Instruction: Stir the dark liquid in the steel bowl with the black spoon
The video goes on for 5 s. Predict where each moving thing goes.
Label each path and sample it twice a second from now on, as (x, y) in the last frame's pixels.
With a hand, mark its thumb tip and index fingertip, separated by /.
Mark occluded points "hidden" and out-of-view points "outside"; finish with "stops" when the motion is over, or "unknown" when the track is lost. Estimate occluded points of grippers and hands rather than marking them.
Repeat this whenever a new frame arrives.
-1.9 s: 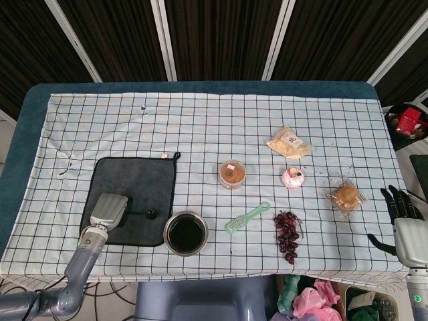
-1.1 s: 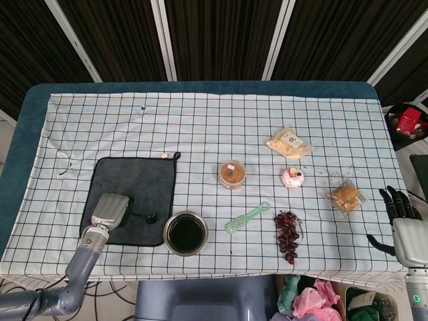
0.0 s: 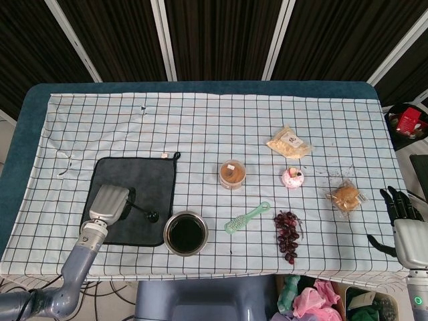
black spoon: (141, 209) (173, 215) (188, 225) (189, 225) hidden (187, 227) (189, 235) (184, 236) hidden (190, 231) (185, 235)
left robot hand: (129, 202)/(126, 207) (171, 200)/(164, 203) (202, 217)/(192, 216) (204, 220)/(195, 217) (200, 217)/(190, 215) (202, 220)/(192, 218) (204, 232)/(194, 230) (193, 233)/(184, 231) (191, 223)/(181, 221) (203, 225)/(194, 222) (194, 230)/(185, 228)

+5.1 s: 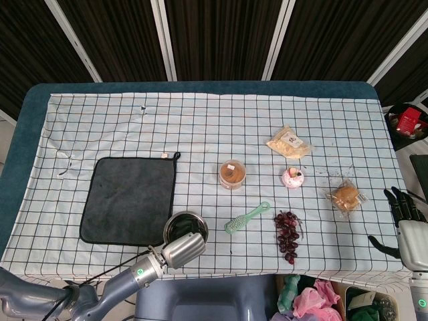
left robot hand: (191, 231)/(182, 229) (191, 219)/(182, 217) (204, 227)/(195, 225) (194, 237)/(185, 235) (181, 223)/(172, 222) (199, 225)/(190, 223) (204, 231)/(194, 228) (192, 226)/(183, 224) (201, 221)/(191, 219) (203, 227)/(193, 225) (198, 219)/(186, 216)

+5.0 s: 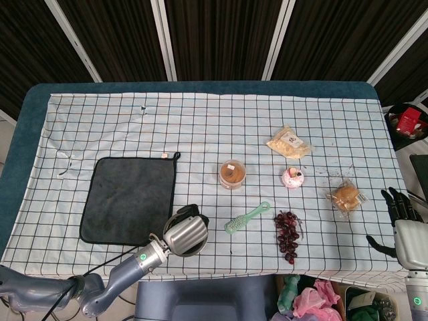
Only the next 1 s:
left robot hand: (198, 219)/(186, 216) (197, 217)/(184, 214) (209, 193)/(181, 197)

